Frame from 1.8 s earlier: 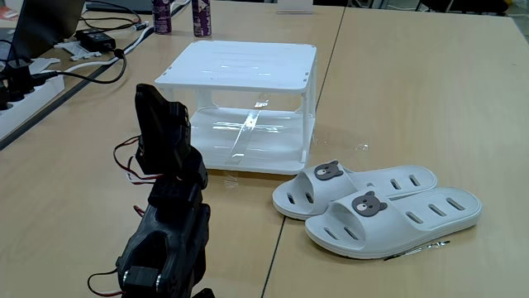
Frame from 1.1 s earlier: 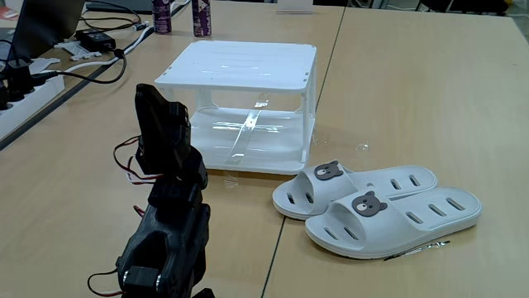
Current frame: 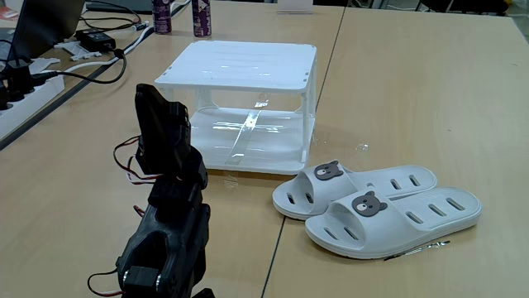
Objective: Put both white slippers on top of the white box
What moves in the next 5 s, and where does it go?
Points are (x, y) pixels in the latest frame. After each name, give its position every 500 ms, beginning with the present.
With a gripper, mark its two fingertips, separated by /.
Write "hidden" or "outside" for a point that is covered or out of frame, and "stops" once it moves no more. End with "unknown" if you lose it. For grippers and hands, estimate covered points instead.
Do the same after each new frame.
white slipper with bear patch: (353, 190) (353, 190) (353, 190) (353, 190) (353, 190) (353, 190) (353, 190) (359, 190) (366, 189) (375, 153) (366, 88)
gripper: (143, 90)/(143, 90) (148, 71)/(148, 71) (251, 51)/(251, 51) (282, 132)/(282, 132) (280, 182)/(279, 185) (289, 158)/(284, 175) (322, 163)/(318, 179) (342, 154)/(339, 169) (358, 164)/(356, 172) (367, 140)/(367, 141) (372, 41)/(372, 42)

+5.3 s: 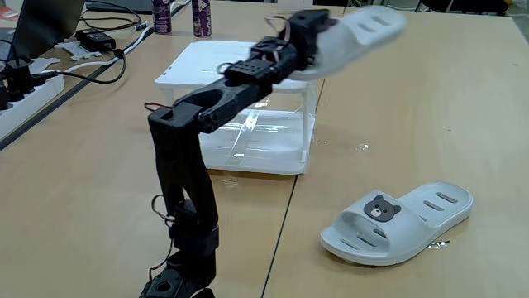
white slipper with bear patch: (343, 44) (197, 23) (179, 23) (201, 36) (200, 51) (202, 55) stops
gripper: (329, 13)/(329, 14) outside (182, 0)/(182, 1) (203, 12)/(203, 13) (201, 12)/(199, 26) (203, 31)/(200, 51) (203, 22)/(200, 43) (198, 11)/(194, 34) (275, 68)/(275, 70) (316, 170)/(316, 171) (350, 219)/(344, 230)

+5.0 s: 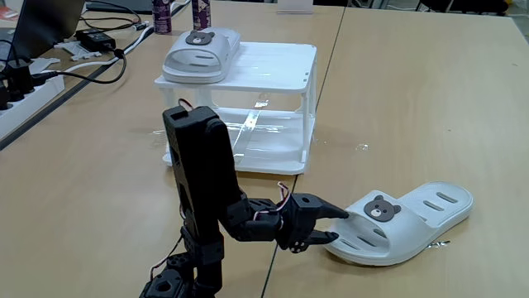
white slipper with bear patch: (396, 224) (397, 222) (399, 216) (415, 187) (430, 107) (350, 41) (308, 22) (293, 34) (280, 38) (274, 48) (270, 57)
gripper: (350, 219)/(344, 230) (389, 198)/(380, 217) (391, 179)/(385, 195) (398, 167)/(398, 168) (427, 65)/(427, 67) outside outside/(272, 1) (277, 14)/(276, 15) (266, 14)/(266, 15) (264, 12)/(262, 21) (266, 40)/(264, 49)

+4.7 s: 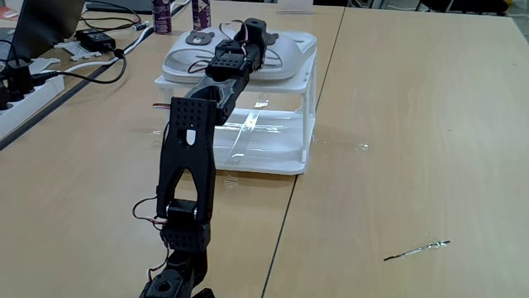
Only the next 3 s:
gripper: (265, 26)/(263, 35) (264, 43)/(262, 52) (262, 43)/(258, 60) (259, 33)/(255, 51) (251, 31)/(247, 48) outside (170, 45)/(170, 45)

